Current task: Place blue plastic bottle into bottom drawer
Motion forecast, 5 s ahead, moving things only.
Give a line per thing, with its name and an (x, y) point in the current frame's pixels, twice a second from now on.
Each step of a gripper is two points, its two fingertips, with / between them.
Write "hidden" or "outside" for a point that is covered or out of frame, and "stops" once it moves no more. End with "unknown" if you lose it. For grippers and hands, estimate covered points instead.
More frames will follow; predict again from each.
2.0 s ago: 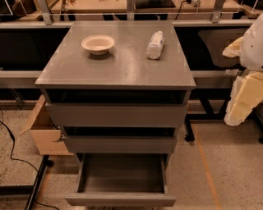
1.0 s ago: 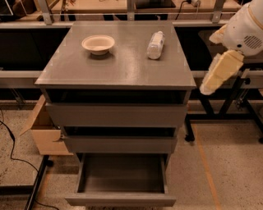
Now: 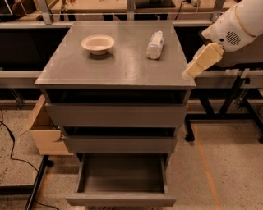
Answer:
clear plastic bottle with blue label: (156, 45) (156, 45) (156, 45) (156, 45) (156, 45) (156, 45) (156, 45) (154, 45) (148, 43) (150, 40) (144, 34)
robot gripper with yellow fingers: (187, 78)/(185, 73) (172, 66)/(172, 62) (160, 57)/(161, 54) (156, 53)/(157, 50) (150, 53)/(151, 49) (143, 52)/(146, 47) (136, 50)/(142, 45) (133, 49)/(149, 41) (136, 50)/(154, 39) (143, 49)/(165, 34) (151, 46)/(171, 32)

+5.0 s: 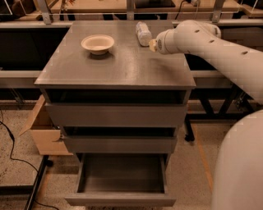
robot gripper with yellow fingers: (151, 46)/(171, 32) (150, 41)/(169, 27) (147, 37)/(167, 24) (140, 33)/(162, 20) (129, 36)/(152, 22) (122, 39)/(145, 25) (119, 40)/(144, 27) (122, 39)/(148, 28) (130, 36)/(153, 30) (137, 36)/(150, 32) (139, 36)/(150, 32)

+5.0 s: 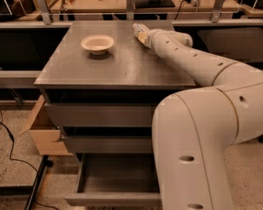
clear plastic bottle with blue label: (143, 35) (155, 31) (168, 28) (166, 30) (161, 37) (156, 46) (151, 50) (145, 53) (129, 67) (114, 88) (108, 112)
robot gripper with yellow fingers: (139, 36)/(150, 32) (151, 34)/(161, 29) (166, 32)/(175, 27) (164, 34)/(173, 29) (160, 41)/(168, 34) (157, 50)/(164, 42) (153, 54)/(160, 45) (148, 58)/(154, 48) (134, 72)/(141, 60) (120, 92)/(126, 78) (115, 117)/(119, 103)

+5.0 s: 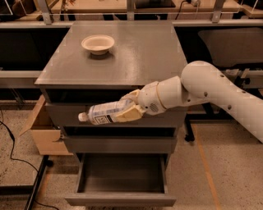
clear plastic bottle with blue label: (108, 112) (106, 118) (103, 128) (100, 137) (98, 143) (97, 149) (99, 157) (101, 163) (104, 169) (105, 169) (106, 168)
robot gripper with yellow fingers: (115, 117)/(119, 103) (111, 123)/(116, 109) (107, 133)/(111, 119) (104, 142)/(108, 129) (103, 148)/(107, 135) (102, 155)/(106, 142) (103, 162)/(107, 149) (104, 168)/(108, 156) (106, 175)/(111, 164) (107, 174)/(111, 163) (108, 174)/(112, 163)

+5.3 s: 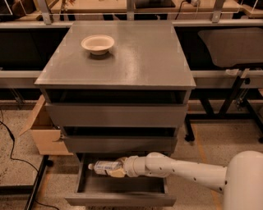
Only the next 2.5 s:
clear plastic bottle with blue label: (106, 168) (107, 169) (108, 169) (108, 169) (108, 170) (136, 180)
robot gripper with yellow fingers: (109, 174)/(113, 162) (110, 174)/(114, 164) (111, 174)/(115, 165) (110, 174)/(115, 165) (110, 174)/(114, 165) (108, 181)/(123, 159)

